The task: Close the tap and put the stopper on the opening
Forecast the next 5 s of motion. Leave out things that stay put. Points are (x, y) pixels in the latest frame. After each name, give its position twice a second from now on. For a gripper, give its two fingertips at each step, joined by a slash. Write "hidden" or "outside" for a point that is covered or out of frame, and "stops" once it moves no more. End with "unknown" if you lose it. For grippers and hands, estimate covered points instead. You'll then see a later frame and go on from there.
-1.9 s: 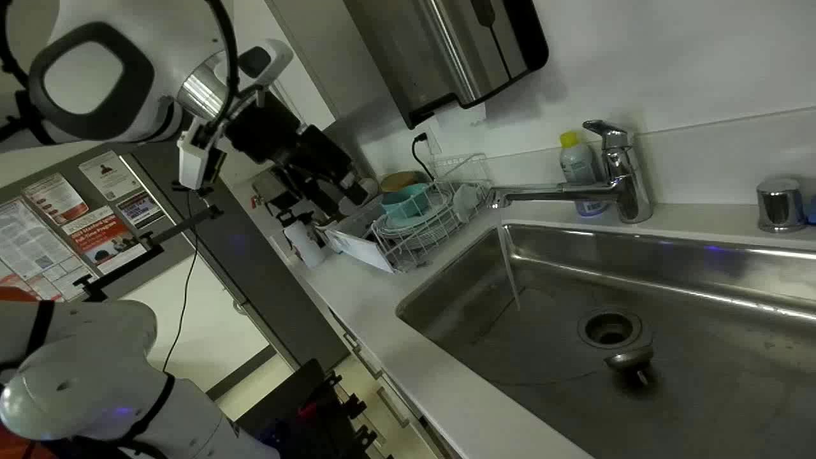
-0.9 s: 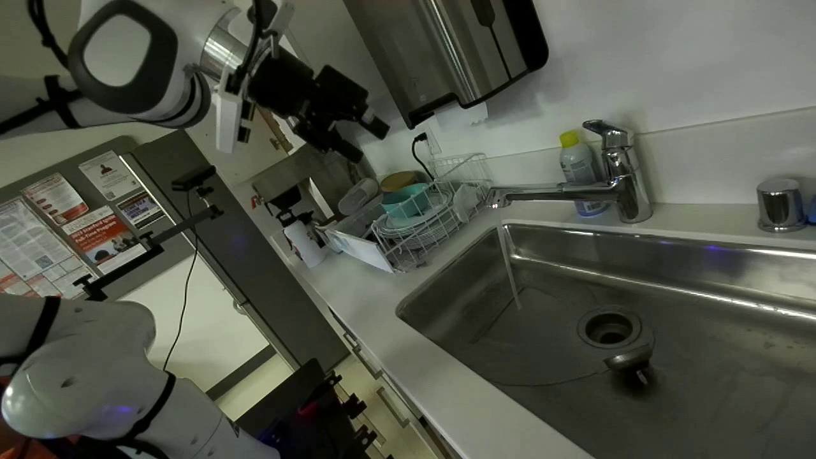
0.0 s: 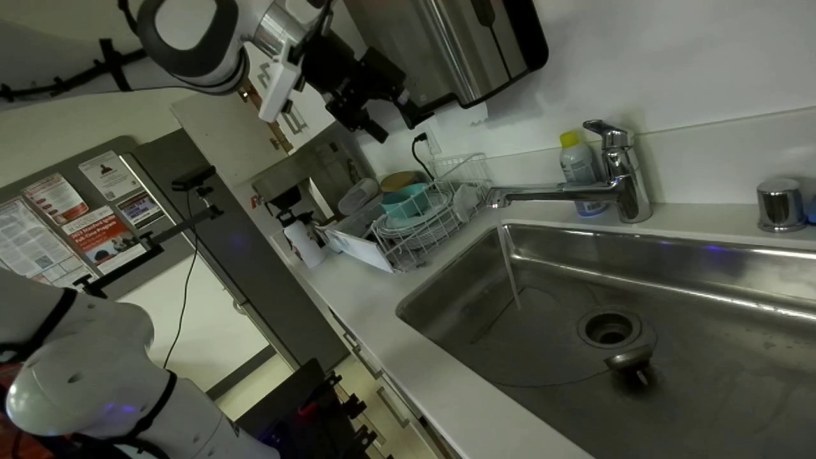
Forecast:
gripper: (417, 114)/(387, 137) (443, 86)/(410, 111) (487, 56)/(451, 89) (528, 74)/(488, 104) (536, 75)/(496, 104) (573, 86)/(533, 109) (582, 100)/(567, 108) (585, 106)/(584, 106) (593, 115)/(593, 115) (593, 121)/(593, 121) (592, 139)/(592, 139)

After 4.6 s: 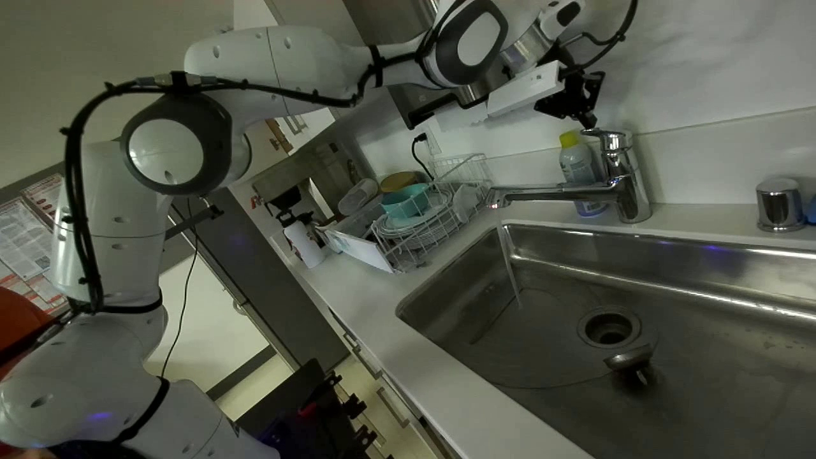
gripper: (593, 124)/(592, 124) (594, 143)/(593, 143) (595, 144)/(594, 144) (611, 119)/(611, 119) (625, 166)/(624, 166) (618, 242)/(613, 240) (638, 266)/(609, 257) (638, 266)/(606, 255) (654, 303)/(614, 284) (641, 323)/(610, 305) (627, 338)/(601, 321)

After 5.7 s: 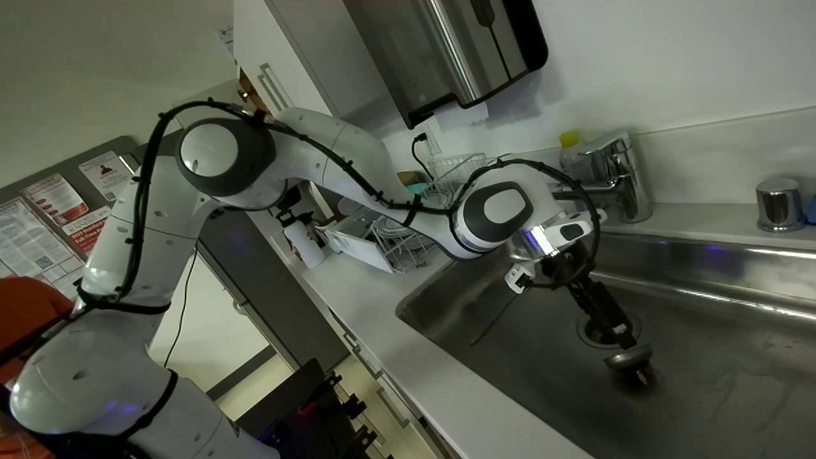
metal sink stopper: (631, 362) (631, 362) (631, 362) (631, 362) (634, 363) (644, 374) (645, 375) (654, 368) (656, 343) (636, 320) (620, 311)
gripper: (631, 344)/(609, 331) (637, 348)/(615, 336) (650, 354)/(626, 342) (658, 361)/(633, 349) (663, 367)/(643, 358) (660, 366)/(654, 364) (658, 363)/(657, 363) (667, 355)/(666, 354) (676, 332)/(675, 332) (655, 311)/(653, 311) (639, 303)/(637, 302)

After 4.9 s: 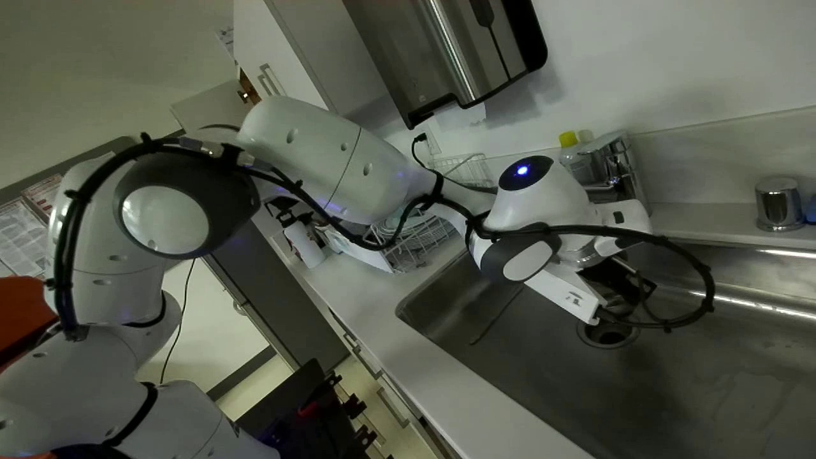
metal sink stopper: (621, 311) (618, 312) (616, 312) (614, 315) (612, 319) (612, 320) (612, 325) stops
gripper: (637, 301)/(636, 300) (636, 304)/(635, 303) (630, 303)/(629, 303) (619, 305)/(618, 305) (615, 313)/(614, 313) (616, 316)/(615, 315) (622, 321)/(621, 320) (625, 327)/(623, 326) (626, 329)/(624, 328) (633, 330)/(620, 325) (648, 321)/(607, 306)

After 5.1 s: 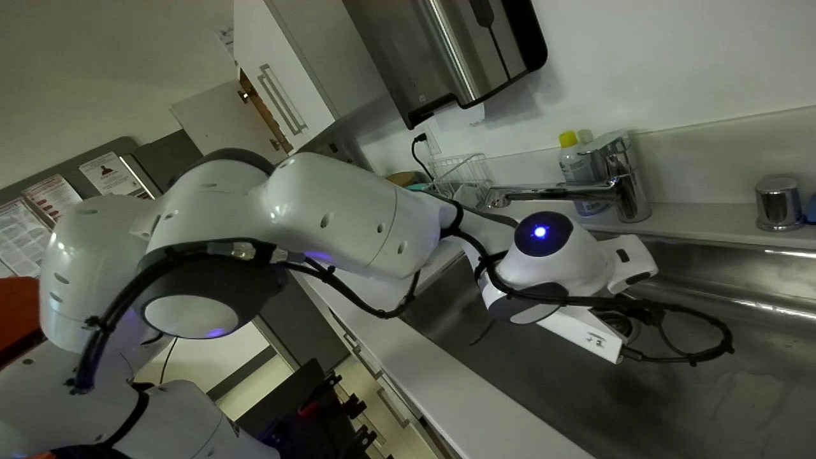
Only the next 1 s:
gripper: (649, 321)/(604, 305) (637, 320)/(586, 304) (615, 314)/(566, 299)

